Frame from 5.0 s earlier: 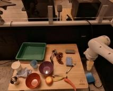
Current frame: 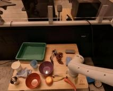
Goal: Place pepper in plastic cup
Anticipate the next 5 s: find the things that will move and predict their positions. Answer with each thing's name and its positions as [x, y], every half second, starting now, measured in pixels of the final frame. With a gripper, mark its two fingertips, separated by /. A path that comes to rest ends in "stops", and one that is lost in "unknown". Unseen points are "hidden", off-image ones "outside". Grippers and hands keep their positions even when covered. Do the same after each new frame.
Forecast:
robot's right gripper: [75, 83]/[66, 71] [74, 84]/[65, 72] [74, 84]/[64, 73] [73, 84]/[64, 73] [73, 84]/[64, 73] [73, 84]/[64, 73] [73, 84]/[64, 74] [73, 84]/[63, 74] [74, 82]/[61, 81] [73, 80]/[61, 81] [73, 81]/[63, 82]

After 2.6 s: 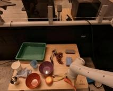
robot's right gripper: [73, 84]/[64, 73] [73, 84]/[64, 74] [73, 84]/[62, 76] [74, 82]/[61, 81] [73, 80]/[61, 81] [72, 81]/[63, 82] [70, 81]/[67, 81] [71, 81]/[65, 81] [73, 79]/[61, 81] [73, 79]/[61, 81] [72, 81]/[62, 84]

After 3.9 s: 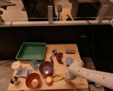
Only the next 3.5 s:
red chili pepper: [71, 83] [70, 83] [70, 82] [69, 82] [69, 81] [68, 80] [68, 80] [67, 79]
robot's right gripper: [72, 80]/[61, 81] [73, 79]/[61, 81] [73, 80]/[61, 83] [70, 83]/[65, 84] [69, 83]/[66, 84] [68, 82]/[66, 82] [68, 80]/[66, 81] [68, 79]/[66, 79]

